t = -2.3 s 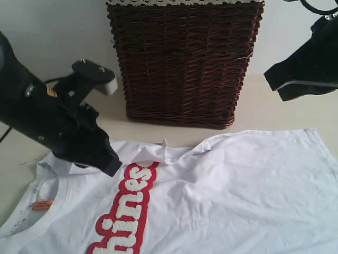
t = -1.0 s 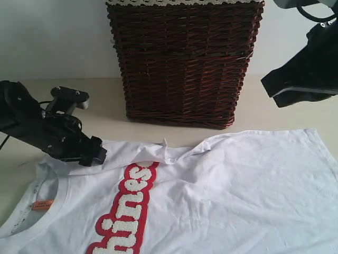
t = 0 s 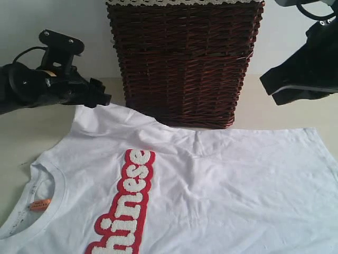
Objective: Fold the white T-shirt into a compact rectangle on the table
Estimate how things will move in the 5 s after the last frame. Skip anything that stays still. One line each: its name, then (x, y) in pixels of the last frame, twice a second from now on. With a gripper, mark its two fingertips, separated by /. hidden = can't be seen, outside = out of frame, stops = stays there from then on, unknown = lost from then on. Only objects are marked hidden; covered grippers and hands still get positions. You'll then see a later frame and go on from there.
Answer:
robot's left gripper: (81, 80)/(108, 90) (95, 96)/(102, 99) (155, 213)/(156, 219) (237, 238)/(237, 238) (101, 162)/(101, 163) (29, 186)/(23, 204) (31, 202)/(27, 221) (26, 185)/(12, 221) (41, 176)/(16, 227) (46, 179)/(21, 228) (47, 182)/(21, 230)
robot's right gripper: (276, 97)/(276, 97) (275, 98)/(276, 98) (277, 111)/(278, 110) (312, 82)/(312, 82) (316, 80)/(316, 80) stops

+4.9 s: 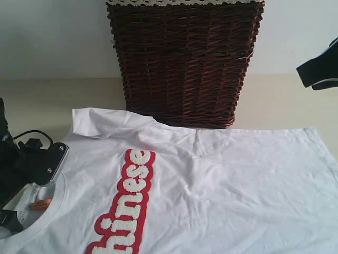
robot's left gripper: (47, 182)/(21, 230) (43, 185)/(16, 232) (43, 170)/(18, 219) (40, 183)/(13, 231) (40, 187)/(13, 234) (39, 186)/(11, 233) stops
robot's right gripper: (314, 80)/(314, 80) (313, 80)/(314, 80) (313, 81)/(313, 80) (313, 81)/(313, 80) (313, 81)/(313, 81) (313, 81)/(313, 81) (279, 91)/(305, 81) (264, 96)/(309, 75) (320, 172)/(321, 105) outside outside

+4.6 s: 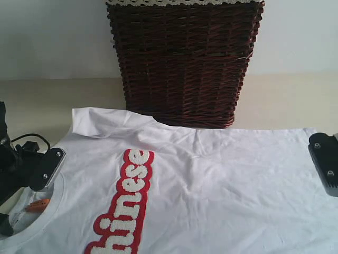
robot's right gripper: outside outside outside outside outside outside outside outside/(337, 185) outside/(334, 183) outside outside

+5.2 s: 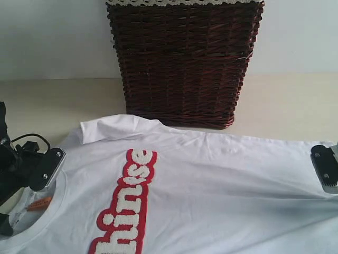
white T-shirt with red lettering: (175, 196) (175, 196) (175, 196) (175, 196) (175, 196) (175, 197) (174, 197) (173, 197) (163, 182) (146, 133) (148, 115)
robot's left gripper: (39, 186)/(11, 233) (39, 186)/(11, 233) (39, 186)/(11, 233) (39, 185)/(11, 233) (40, 185)/(11, 232) (26, 205)/(23, 210) (25, 205)/(22, 210) (26, 204)/(23, 209) (3, 140)/(2, 145) outside outside

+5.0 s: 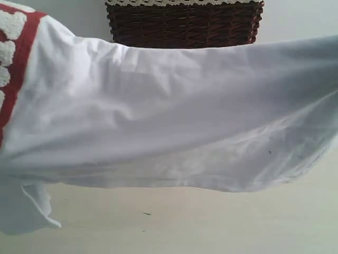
white T-shirt with red lettering: (148, 115) (149, 149) (148, 195) (149, 187) (153, 189) (153, 189) (153, 189) (150, 189) (149, 188) (149, 188) (149, 184)
robot's left gripper: outside outside outside outside/(16, 107) outside (29, 148)/(29, 148) (35, 142)/(36, 142) (33, 158)/(33, 158) (3, 169)/(3, 168) (82, 133)/(83, 133) (61, 147)/(61, 147)
robot's right gripper: outside outside outside (311, 150)/(329, 134) (324, 106)/(330, 103) (306, 157)/(306, 157) (296, 155)/(296, 155) (284, 141)/(284, 141) (283, 143)/(284, 143) (268, 132)/(268, 132) (279, 143)/(279, 143)

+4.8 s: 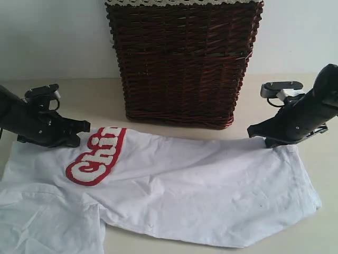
white T-shirt with red lettering: (149, 186) (149, 180) (154, 182) (154, 182) (154, 182) (154, 183) (164, 181) (173, 178) stops
robot's left gripper: (80, 144)/(80, 144) (44, 147)/(45, 147) (29, 92)/(30, 92) (67, 222)/(67, 222) outside (77, 242)/outside (72, 235)/(73, 241) (107, 142)/(106, 148) (116, 113)/(116, 140) (105, 176)/(105, 176) (118, 161)/(118, 161)
robot's right gripper: (270, 146)/(270, 146) (282, 140)/(282, 140) (292, 107)/(293, 107) (324, 57)/(324, 57) (314, 60)/(315, 60) (314, 58)/(315, 58) (313, 60)/(313, 60) (311, 64)/(311, 64) stops

